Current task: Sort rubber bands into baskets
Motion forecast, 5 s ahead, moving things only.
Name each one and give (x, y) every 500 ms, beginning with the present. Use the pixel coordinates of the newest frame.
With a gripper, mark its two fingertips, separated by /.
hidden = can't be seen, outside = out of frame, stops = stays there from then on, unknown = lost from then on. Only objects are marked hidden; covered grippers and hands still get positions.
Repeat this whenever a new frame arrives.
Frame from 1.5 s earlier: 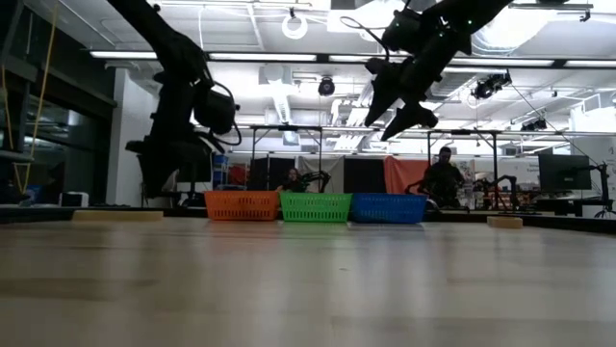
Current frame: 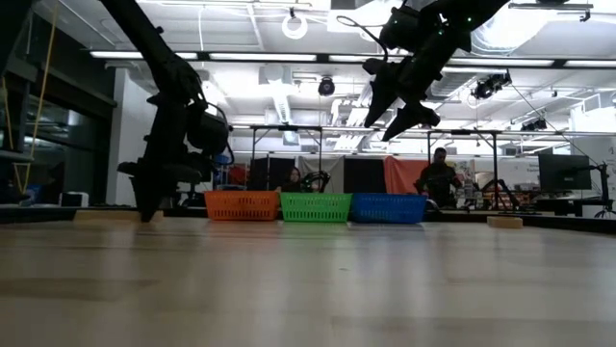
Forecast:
wide tan rubber band: (118, 216) (188, 199) (257, 181) (313, 168) hidden hidden hidden hidden hidden hidden hidden
wide tan rubber band: (504, 222) (504, 222) (504, 222) (504, 222) (504, 222) (504, 222) (504, 222) (469, 208) (409, 186) (349, 163) (327, 164)
robot's left gripper: (145, 219)/(146, 219) (216, 113)/(216, 113) (311, 120)/(311, 120) (317, 145)/(317, 145) (313, 144)/(323, 140) (269, 130)/(279, 121) (258, 53)/(265, 29) (245, 7)/outside (244, 6)/outside (243, 13)/outside (244, 9)/outside
robot's right gripper: (366, 128)/(382, 141) (356, 88)/(369, 107) (342, 28)/(350, 52) (341, 32)/(351, 55) (341, 35)/(351, 58) (368, 84)/(384, 99) (475, 207)/(498, 203) (488, 234)/(514, 231) (430, 168)/(431, 168) (333, 92)/(333, 92) (315, 152)/(315, 152)

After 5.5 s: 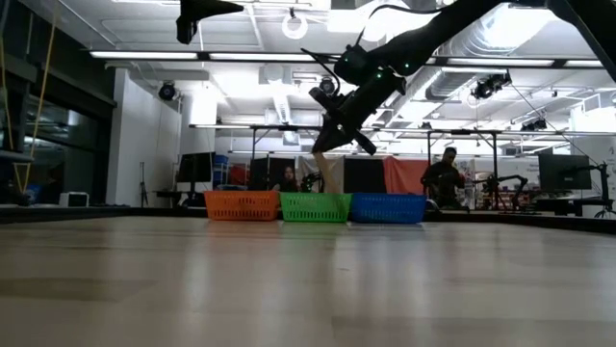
robot's left gripper: (244, 8)/outside (236, 21)/outside outside outside outside outside outside (206, 95)/(206, 95) (239, 163)/(240, 163) (243, 163)/(254, 160) (243, 115)/(253, 100)
robot's right gripper: (314, 152)/(315, 153) (311, 132)/(324, 146) (328, 112)/(340, 125) (331, 116)/(342, 128) (332, 118)/(344, 129) (332, 118)/(344, 130) (332, 118)/(344, 130) (318, 91)/(327, 108) (323, 28)/(331, 49) (339, 38)/(351, 57) (597, 106)/(614, 130)

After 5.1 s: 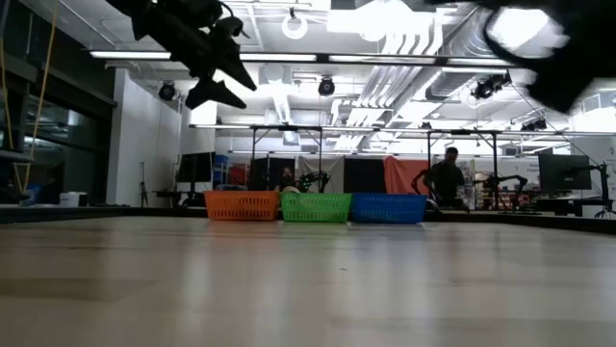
wide tan rubber band: hidden hidden hidden hidden (493, 166) (372, 159) (288, 166) (296, 189) (296, 196) stops
robot's left gripper: (245, 107)/(255, 91) (249, 105)/(259, 88) (248, 106)/(258, 90) (246, 108)/(256, 92) (242, 33)/(248, 14) outside outside outside outside outside outside
robot's right gripper: outside outside outside outside (577, 130)/(577, 130) (289, 81)/(289, 81) (307, 151)/(307, 151) (317, 171)/(318, 172) (317, 150)/(331, 157) (334, 118)/(344, 126) (330, 116)/(340, 124)

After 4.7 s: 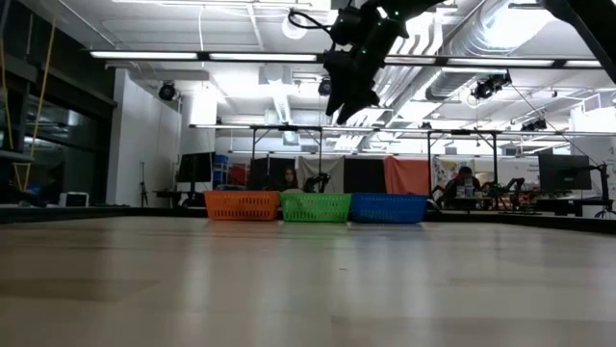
wide tan rubber band: hidden hidden hidden (264, 153) (312, 170) hidden hidden hidden hidden hidden hidden
robot's left gripper: outside outside outside (284, 128)/(284, 128) (324, 141)/(324, 141) (318, 149)/(318, 148) (314, 150)/(325, 147) (283, 79)/(284, 78) (204, 65)/(204, 65) (188, 94)/(188, 94) (187, 96)/(187, 95)
robot's right gripper: (329, 116)/(339, 124) (330, 117)/(340, 124) (346, 93)/(355, 103) (387, 39)/(395, 53) (398, 32)/(410, 44) (398, 34)/(412, 45) (398, 34)/(412, 45) (421, 83)/(430, 90) (433, 79)/(434, 80) (452, 66)/(452, 67) (477, 60)/(477, 60)

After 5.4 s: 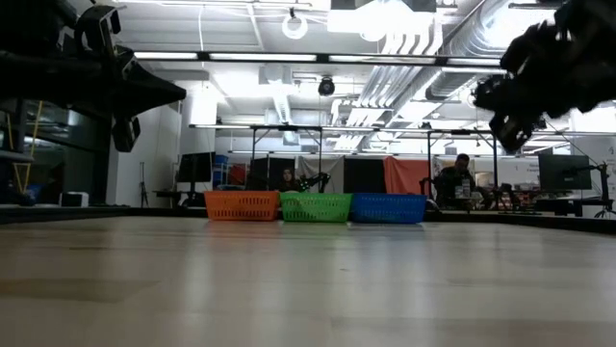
robot's left gripper: (187, 96)/(187, 96) (186, 99)/(186, 99) (172, 57)/(172, 57) (153, 18)/(153, 18) (137, 41)/(137, 40) (135, 70)/(134, 70) stops
robot's right gripper: (476, 98)/(476, 98) (511, 183)/(511, 183) (503, 83)/(503, 83) (501, 78)/(501, 78) (502, 82)/(502, 82) stops

